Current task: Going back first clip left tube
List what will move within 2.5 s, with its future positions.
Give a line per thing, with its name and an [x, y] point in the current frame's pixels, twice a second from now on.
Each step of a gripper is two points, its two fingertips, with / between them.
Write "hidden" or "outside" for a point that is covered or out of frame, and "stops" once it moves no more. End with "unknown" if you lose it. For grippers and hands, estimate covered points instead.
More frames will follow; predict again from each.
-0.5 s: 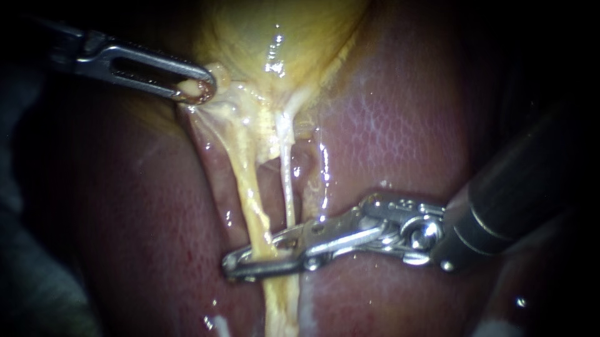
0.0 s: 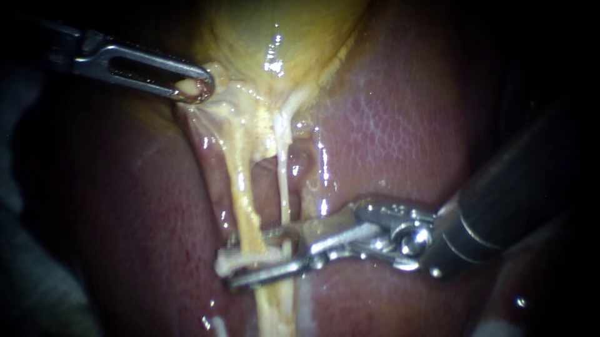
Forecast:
white surgical clip: [252, 258] [248, 258] [248, 258] [255, 262] [263, 266] [268, 269]
yellow gallbladder: [274, 56] [273, 56] [274, 57] [278, 58] [283, 58] [287, 59]
yellow tube: [249, 229] [246, 229] [246, 230] [256, 234] [266, 237] [274, 240]
left gripper: [214, 85]/[207, 96] [212, 86]/[205, 96] [211, 86]/[204, 96] [225, 95]/[218, 105] [240, 104]/[232, 114] [251, 111]/[244, 122]
right gripper: [226, 246]/[230, 283] [234, 214]/[228, 260] [282, 185]/[278, 243] [309, 176]/[307, 236] [336, 166]/[335, 228] [357, 158]/[357, 222]

